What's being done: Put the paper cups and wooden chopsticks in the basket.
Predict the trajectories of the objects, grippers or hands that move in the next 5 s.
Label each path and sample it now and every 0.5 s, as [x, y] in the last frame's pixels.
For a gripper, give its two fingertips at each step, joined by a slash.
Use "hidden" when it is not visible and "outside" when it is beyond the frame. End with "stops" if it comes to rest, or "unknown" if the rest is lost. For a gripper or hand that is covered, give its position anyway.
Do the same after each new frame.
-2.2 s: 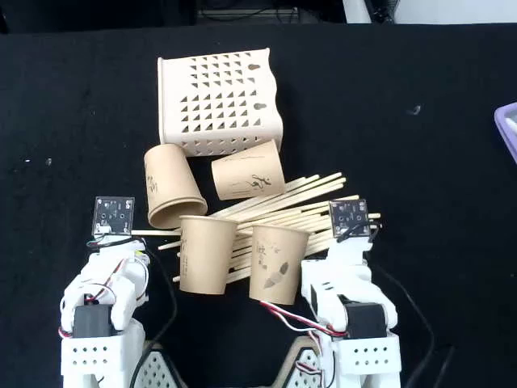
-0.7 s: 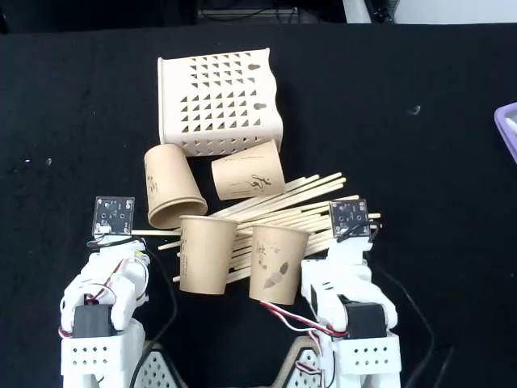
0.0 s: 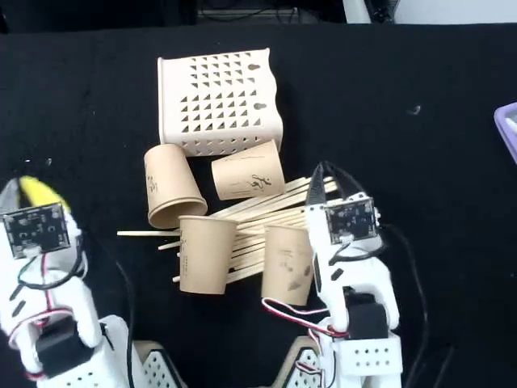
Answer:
beige plastic basket: [220, 103] [220, 103] [220, 103] [221, 103] [221, 103] [219, 105] [184, 92] [147, 82] [141, 80] [151, 77] [145, 79]
nested brown paper cups: [173, 188] [173, 188] [173, 188] [173, 188] [173, 188] [170, 189] [162, 191] stops
brown paper cup: [288, 264] [302, 266] stops
left gripper: [14, 179]/[23, 178] [91, 140]/[130, 134] [126, 120]/[158, 117] [136, 127]/[162, 123] [143, 119]/[168, 111] [153, 114]/[165, 109] [136, 126]/[144, 121] [95, 131]/[107, 126] [95, 112]/[109, 104] [129, 83]/[142, 70] [125, 85]/[136, 74]
right gripper: [321, 162]/[327, 162] [341, 142]/[361, 137] [318, 130]/[339, 129] [305, 138]/[327, 141] [299, 148]/[322, 149] [292, 153]/[315, 153] [281, 158]/[305, 154] stops

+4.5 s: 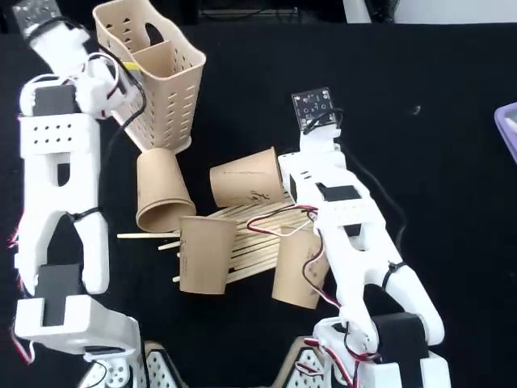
beige plastic basket: [151, 77] [145, 79] [138, 81] [141, 84] [178, 88] [210, 91] [219, 91] [235, 103] [251, 118] [249, 108] [248, 104]
brown paper cup: [206, 254] [206, 254] [206, 254] [207, 255] [214, 262] [220, 267] stops
left gripper: [129, 83]/[142, 70] [125, 85]/[136, 74] [121, 87]/[130, 78] [125, 90]/[132, 85] [158, 102]/[165, 101] [186, 111]/[194, 113] [194, 106]/[203, 109] [202, 103]/[211, 107] [204, 101]/[213, 103] [200, 98]/[209, 98] [200, 97]/[209, 97]
right gripper: [281, 158]/[305, 154] [281, 158]/[305, 154] [281, 158]/[305, 154] [283, 157]/[307, 153] [294, 154]/[317, 152] [304, 150]/[327, 150] [310, 146]/[333, 147] [314, 143]/[336, 145] [322, 129]/[345, 132] [326, 100]/[349, 101] [305, 84]/[328, 83]

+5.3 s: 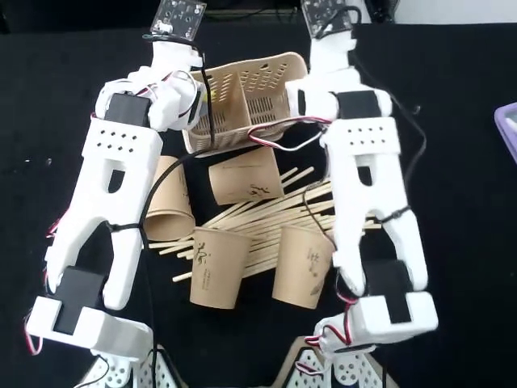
beige plastic basket: [248, 103] [249, 106] [246, 108] [243, 108] [240, 109] [237, 113] [234, 118] stops
nested brown paper cups: [167, 200] [167, 200] [165, 200] [165, 200] [164, 200] [161, 201] [157, 202] stops
brown paper cup: [246, 176] [246, 176] [246, 176] [246, 176] [247, 177] [249, 180] [251, 184] stops
left gripper: [200, 97]/[209, 97] [200, 97]/[209, 97] [164, 78]/[191, 74] [170, 101]/[191, 100] [174, 120]/[190, 120] [169, 116]/[185, 115] [165, 112]/[180, 110] [157, 104]/[173, 102] [132, 80]/[159, 77] [119, 159]/[144, 166] [123, 212]/[145, 224]
right gripper: [296, 87]/[320, 84] [300, 92]/[312, 90] [301, 94]/[313, 91] [298, 94]/[310, 92] [295, 95]/[307, 92] [291, 94]/[303, 91] [287, 94]/[299, 91] [286, 90]/[300, 87] [295, 73]/[318, 67] [305, 123]/[330, 115] [307, 154]/[332, 146]

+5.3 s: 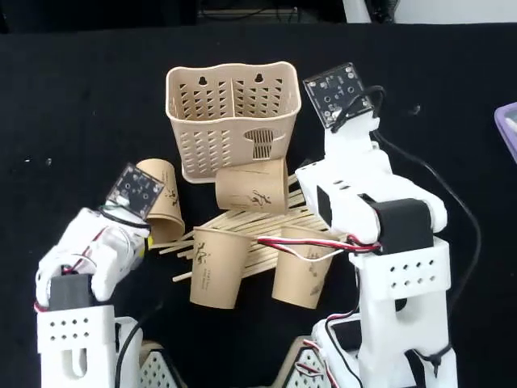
nested brown paper cups: [154, 203] [154, 203] [154, 203] [154, 203] [153, 203] [153, 203] [153, 203] [150, 207] [147, 211] [118, 188] [107, 131]
left gripper: [132, 227]/[152, 238] [132, 225]/[153, 234] [131, 226]/[145, 234] [131, 226]/[142, 234] [131, 226]/[142, 234] [131, 226]/[142, 234] [132, 226]/[142, 234] [128, 228]/[137, 235] [124, 230]/[132, 235] [95, 209]/[103, 212] [77, 165]/[87, 167]
right gripper: [305, 162]/[330, 154] [305, 162]/[330, 154] [296, 175]/[322, 166] [296, 175]/[322, 166] [296, 175]/[322, 166] [296, 175]/[322, 166] [296, 175]/[322, 166] [296, 175]/[322, 166] [296, 175]/[322, 166] [264, 207]/[290, 187] [230, 215]/[257, 186]

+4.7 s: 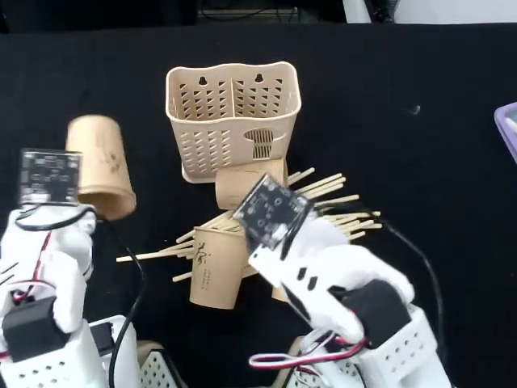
nested brown paper cups: [98, 168] [113, 107] [152, 95] [191, 84] [208, 92] [224, 98] [232, 101] [248, 107] [273, 109] [276, 98] [269, 83]
left gripper: [74, 192]/[83, 194] [78, 148]/[89, 149] [114, 137]/[123, 139] [149, 125]/[158, 130] [164, 131]/[173, 136] [177, 136]/[188, 141] [183, 140]/[206, 144] [174, 146]/[204, 150] [147, 157]/[178, 162] [123, 174]/[153, 177] [105, 192]/[132, 190]
right gripper: [245, 226]/[271, 200] [220, 208]/[247, 176] [230, 176]/[270, 148] [241, 145]/[292, 119] [237, 146]/[284, 120] [238, 145]/[277, 121] [260, 136]/[277, 121] [284, 119]/[292, 110] [310, 92]/[319, 87] [310, 75]/[321, 72] [301, 63]/[312, 60]

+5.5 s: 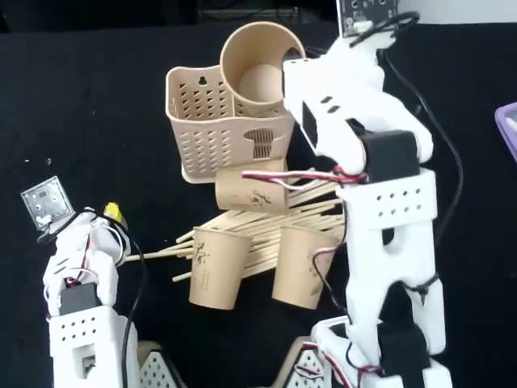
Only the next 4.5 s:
nested brown paper cups: [263, 68] [263, 83] [263, 95] stops
brown paper cup: [302, 266] [302, 266] [302, 266] [302, 266] [302, 266] [301, 271] [304, 265] [323, 186] [327, 87] [279, 44]
right gripper: [292, 51]/[304, 48] [286, 64]/[299, 60] [284, 87]/[297, 82] [292, 154]/[303, 143] [300, 220]/[310, 204] [303, 243]/[309, 230] [305, 243]/[308, 233] [312, 188]/[318, 178] [310, 109]/[318, 100] [263, 53]/[272, 46]

